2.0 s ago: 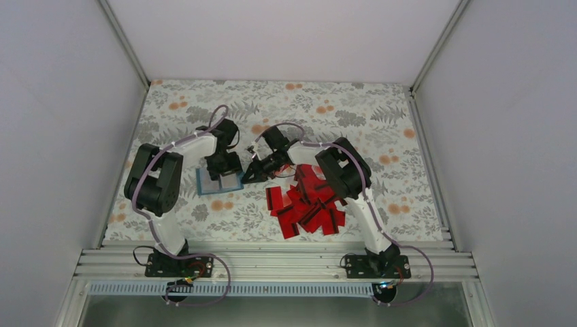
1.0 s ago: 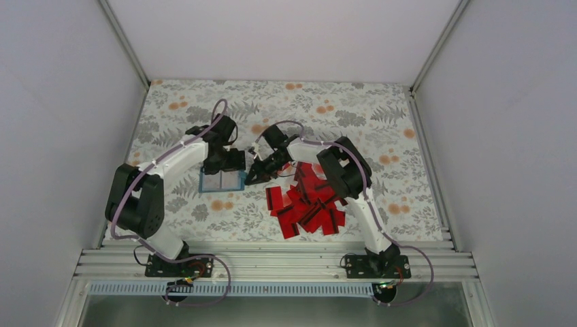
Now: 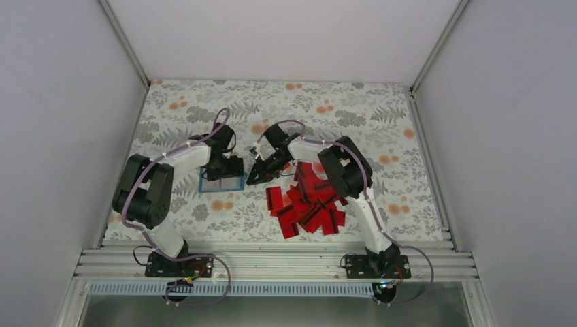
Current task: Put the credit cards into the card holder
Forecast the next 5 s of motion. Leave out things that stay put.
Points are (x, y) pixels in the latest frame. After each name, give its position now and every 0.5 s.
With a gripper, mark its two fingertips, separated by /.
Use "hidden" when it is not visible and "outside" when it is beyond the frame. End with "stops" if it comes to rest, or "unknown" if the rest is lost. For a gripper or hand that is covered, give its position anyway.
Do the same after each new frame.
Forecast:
robot's left gripper: (221, 177)/(242, 174) (228, 175)/(247, 172) (210, 164)/(230, 158) (206, 177)/(217, 174) (209, 182)/(214, 181) (211, 182)/(215, 181) (211, 181)/(218, 179) (201, 176)/(213, 173) (182, 169)/(210, 161) (218, 162)/(236, 160) (255, 181)/(267, 182)
robot's right gripper: (248, 183)/(250, 184) (249, 183)/(250, 183) (253, 175)/(256, 176) (243, 167)/(248, 169) (241, 173)/(248, 176) (239, 174)/(245, 176) (232, 168)/(238, 170) (219, 173)/(224, 174) (209, 171)/(214, 172) (243, 157)/(249, 157) (282, 183)/(290, 184)

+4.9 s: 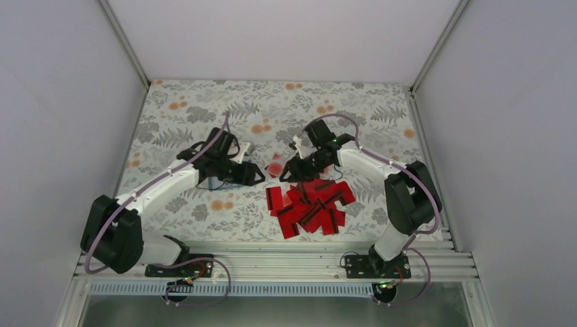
robot's left gripper: (251, 177)/(264, 179) (263, 196)/(270, 197) (267, 200)/(268, 200) (269, 199)/(269, 199) (271, 199)/(271, 199) (272, 199)/(272, 199) (269, 199)/(270, 199) (268, 200)/(268, 200) (268, 197)/(268, 198) (264, 194)/(269, 194) (267, 193)/(270, 192)
robot's right gripper: (280, 180)/(288, 181) (280, 187)/(289, 189) (278, 189)/(287, 191) (277, 186)/(285, 188) (276, 188)/(283, 191) (275, 185)/(281, 188) (275, 186)/(279, 189) (272, 188)/(274, 190) (269, 192)/(273, 195) (272, 194)/(276, 196) (273, 196)/(277, 198)

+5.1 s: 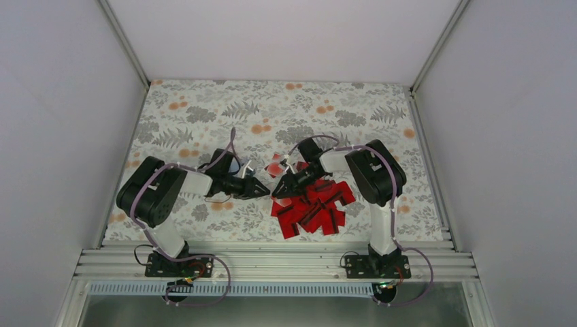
red and white credit card: (268, 199) (267, 199) (266, 200) (265, 203) (264, 201) (253, 191) (230, 177) (215, 168) (218, 170) stops
robot's left gripper: (266, 194)/(270, 192) (266, 192)/(272, 189) (268, 188)/(275, 187) (267, 191)/(269, 191) (266, 185)/(267, 185) (268, 185)/(268, 185) (228, 147)/(228, 147) (210, 161)/(211, 161) (212, 159)/(213, 159) (218, 161)/(218, 161) (219, 162)/(219, 162)
robot's right gripper: (273, 196)/(277, 198) (273, 196)/(277, 198) (272, 195)/(276, 196) (271, 194)/(275, 196) (271, 193)/(275, 195) (271, 191)/(276, 193) (275, 169)/(281, 171) (258, 167)/(264, 169) (245, 173)/(250, 174) (244, 178)/(249, 179) (244, 177)/(248, 179)

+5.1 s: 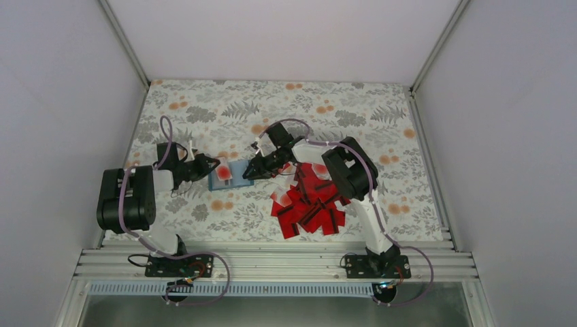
red and white credit card: (223, 172) (225, 172) (226, 174) (228, 177) (229, 177) (230, 177) (230, 177) (230, 176) stops
robot's left gripper: (219, 162)/(219, 162) (221, 161)/(221, 161) (223, 164)/(223, 164) (224, 169)/(224, 169) (226, 168)/(227, 168) (226, 168)/(227, 168) (227, 168)/(227, 168) (226, 169)/(227, 169) (228, 167)/(229, 167) (231, 166)/(231, 166) (233, 166)/(236, 163)

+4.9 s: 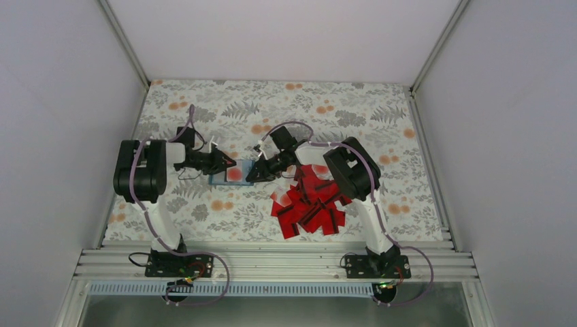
robot's left gripper: (233, 166)/(236, 164) (225, 164)/(235, 159) (221, 165)/(229, 162) (226, 170)/(232, 169) (228, 172)/(233, 171) (231, 170)/(235, 169) (235, 169)/(240, 168) (240, 168)/(244, 167) (233, 159)/(240, 158) (218, 170)/(232, 168) (219, 173)/(232, 171)
robot's right gripper: (247, 181)/(251, 182) (248, 181)/(252, 181) (252, 181)/(256, 181) (255, 178)/(260, 179) (251, 165)/(254, 166) (252, 169)/(255, 170) (252, 170)/(255, 170) (252, 170)/(255, 170) (254, 168)/(259, 168) (263, 162)/(269, 161) (265, 162)/(272, 157)

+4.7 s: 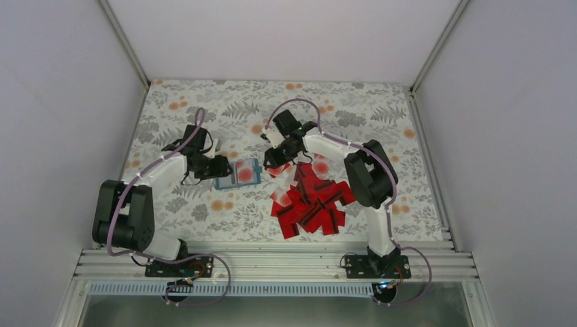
robot's left gripper: (218, 173)/(232, 171) (215, 174)/(229, 173) (211, 182)/(223, 179) (213, 180)/(224, 178) (217, 178)/(226, 176) (218, 176)/(227, 175) (219, 174)/(228, 173) (210, 174)/(227, 171) (217, 169)/(232, 165) stops
robot's right gripper: (265, 165)/(272, 162) (258, 166)/(270, 154) (259, 177)/(268, 161) (257, 171)/(266, 157) (253, 167)/(262, 154) (255, 159)/(263, 148) (262, 157)/(270, 149) (266, 161)/(274, 154) (265, 164)/(273, 158) stops

